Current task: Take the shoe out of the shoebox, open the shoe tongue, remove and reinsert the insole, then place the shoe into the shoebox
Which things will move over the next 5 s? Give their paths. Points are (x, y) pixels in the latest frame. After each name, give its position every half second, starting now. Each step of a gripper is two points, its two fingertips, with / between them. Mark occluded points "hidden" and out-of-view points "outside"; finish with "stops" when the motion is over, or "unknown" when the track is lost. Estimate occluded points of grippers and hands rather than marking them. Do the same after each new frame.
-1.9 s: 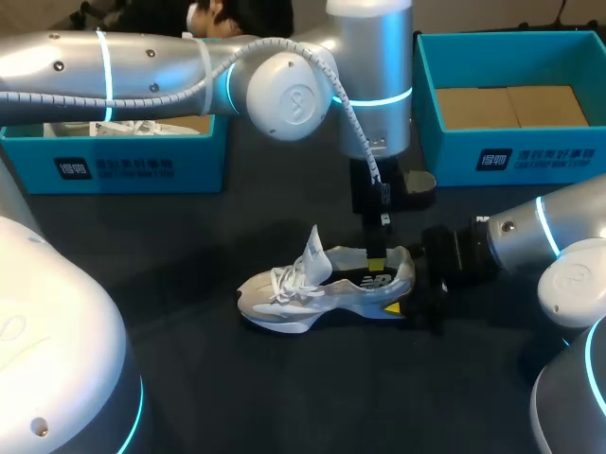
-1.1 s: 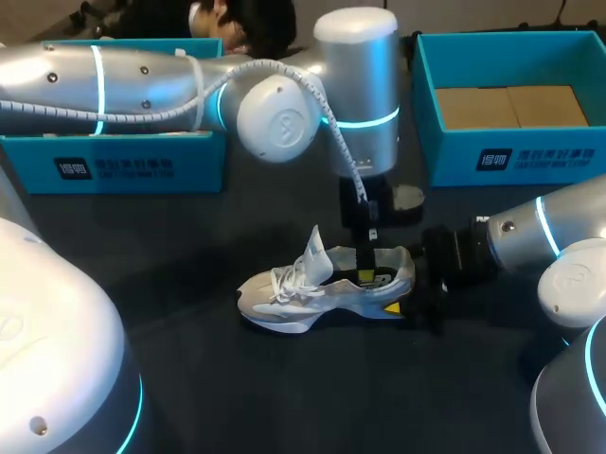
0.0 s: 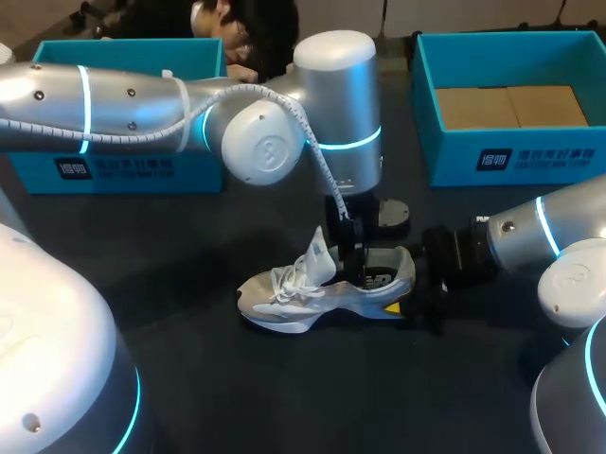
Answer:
blue and black insole: (329, 290) (329, 290) (329, 289) (330, 285) (331, 280) (334, 277) (338, 275) (343, 274) stops
robot's left gripper: (358, 282)/(357, 294) (362, 282)/(359, 298) (360, 285)/(359, 289) (354, 273)/(354, 274) (352, 261)/(352, 262) (350, 257)/(350, 257) (354, 251)/(354, 252) (368, 251)/(368, 252) (376, 252)/(368, 269) (367, 238)/(355, 260) (373, 249)/(363, 269)

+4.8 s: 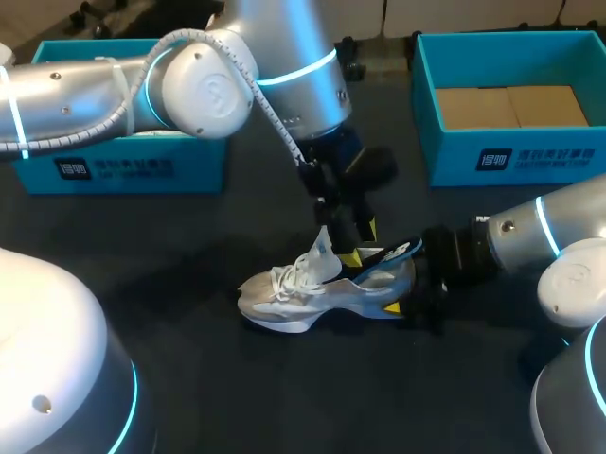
robot's left gripper: (369, 243)/(357, 265) (376, 259)/(371, 272) (370, 266)/(370, 267) (360, 246)/(359, 247) (343, 234)/(342, 235) (345, 240)/(344, 241) (350, 246)/(350, 247) (349, 248)/(349, 249) (358, 259)/(357, 275) (371, 257)/(369, 286) (378, 256)/(379, 285)

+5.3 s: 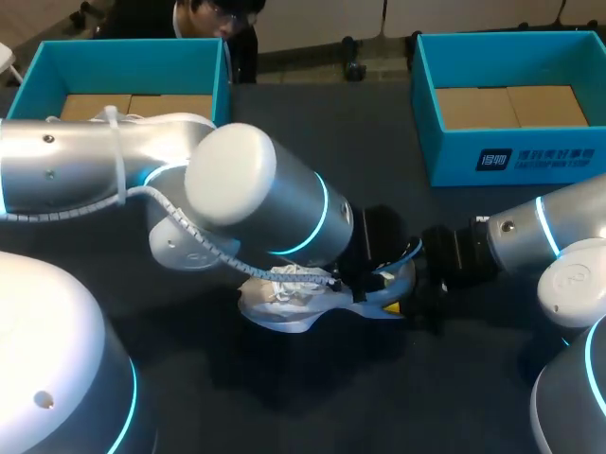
blue and black insole: (346, 273) (346, 273) (346, 273) (357, 265) (368, 256) (375, 239) (375, 209) (375, 179) (370, 163) (356, 167) (343, 171)
robot's left gripper: (379, 256)/(384, 280) (377, 258)/(383, 283) (380, 264)/(384, 277) (385, 268)/(386, 270) (394, 250)/(395, 253) (411, 226)/(412, 229) (421, 195)/(421, 197) (408, 150)/(408, 152) (365, 130)/(364, 131) (352, 127)/(351, 128) (348, 125)/(346, 126)

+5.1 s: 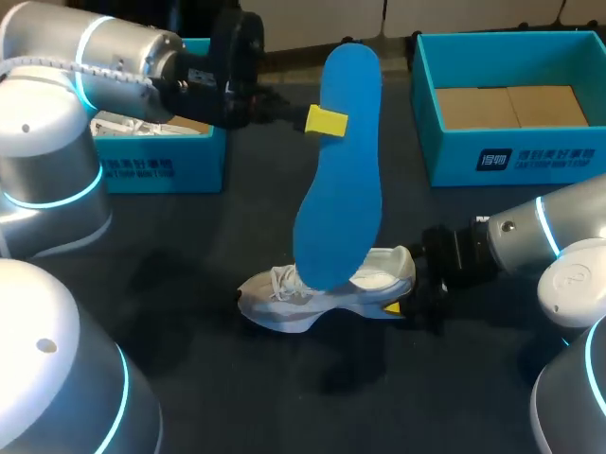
blue and black insole: (340, 172) (341, 165) (347, 176) (342, 184) (339, 188) stops
robot's left gripper: (347, 124)/(346, 124) (349, 112)/(348, 112) (356, 123)/(355, 123) (348, 134)/(347, 134) (346, 138)/(345, 137) stops
robot's right gripper: (385, 309)/(382, 271) (384, 309)/(382, 271) (384, 309)/(382, 271) (384, 309)/(382, 271) (384, 309)/(382, 271) (385, 311)/(382, 269) (397, 304)/(395, 262) (396, 287)/(396, 244) (389, 281)/(393, 238) (382, 276)/(389, 233) (378, 274)/(383, 230)

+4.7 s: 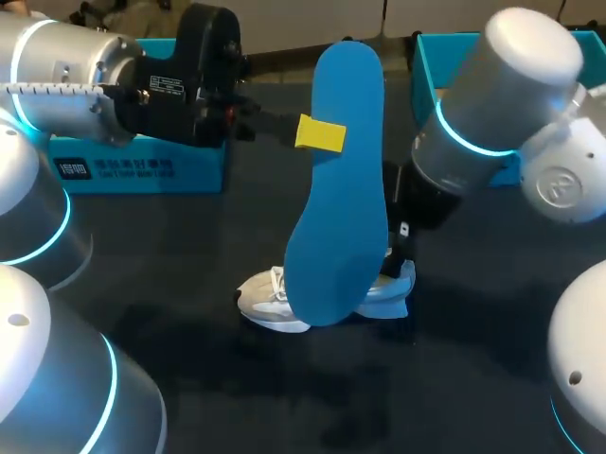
white and beige sneaker: (327, 288) (327, 288) (327, 288) (327, 288) (326, 288) (324, 288) (321, 274) (331, 266) (333, 268) (341, 264) (340, 245)
robot's right gripper: (380, 276)/(386, 233) (376, 272)/(381, 229) (369, 265)/(372, 222) (363, 266)/(365, 226) (358, 275)/(360, 240) (358, 271)/(359, 264) (359, 263)/(359, 262) (371, 263)/(372, 262) (375, 265)/(376, 263) (381, 267)/(383, 266) (371, 259)/(373, 259)

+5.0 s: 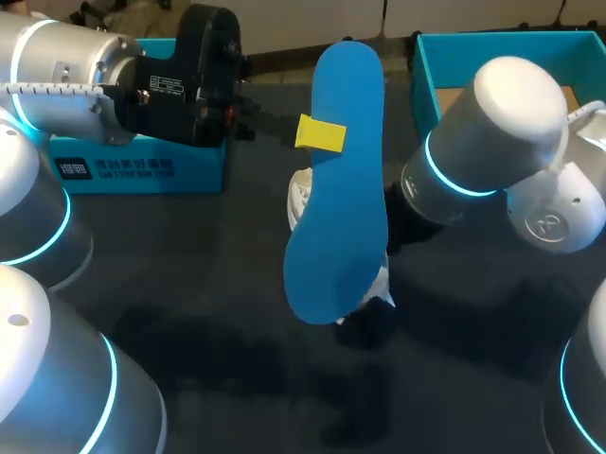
white and beige sneaker: (340, 245) (342, 249) (344, 253) stops
robot's right gripper: (371, 259)/(373, 259) (365, 264)/(367, 264) (362, 272)/(364, 272) (365, 283)/(367, 283) (342, 270)/(377, 274) (345, 259)/(388, 264) (340, 249)/(380, 259) (347, 205)/(376, 229) (374, 180)/(391, 210) (395, 148)/(402, 187) (394, 142)/(396, 182)

